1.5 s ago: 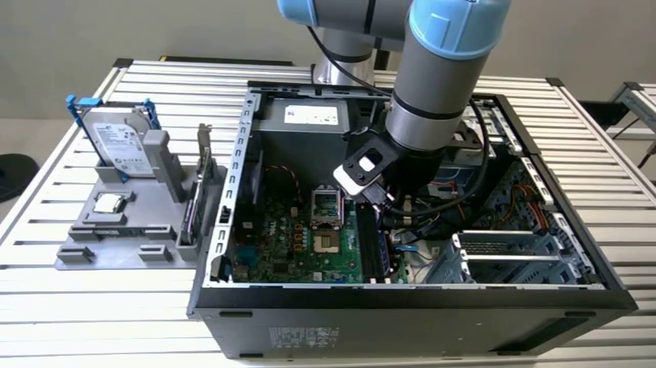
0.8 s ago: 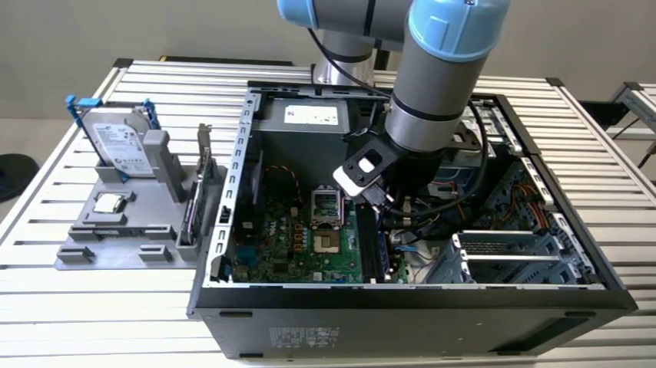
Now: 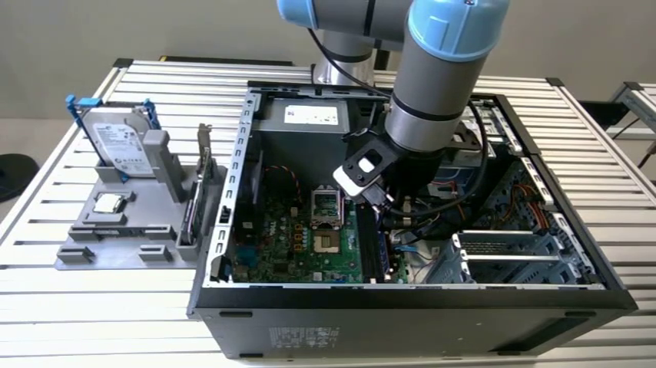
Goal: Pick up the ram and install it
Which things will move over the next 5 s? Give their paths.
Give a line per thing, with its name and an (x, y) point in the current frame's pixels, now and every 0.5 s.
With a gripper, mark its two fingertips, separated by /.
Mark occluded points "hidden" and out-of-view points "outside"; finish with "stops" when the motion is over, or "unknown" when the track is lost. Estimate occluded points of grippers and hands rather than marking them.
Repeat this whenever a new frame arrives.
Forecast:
gripper: (384, 230)/(384, 230) (384, 230)/(384, 230) (384, 230)/(384, 230) (384, 230)/(384, 230) (385, 228)/(385, 228) (389, 219)/(389, 219) (393, 210)/(393, 210) (397, 200)/(397, 200) (401, 189)/(401, 189) stops

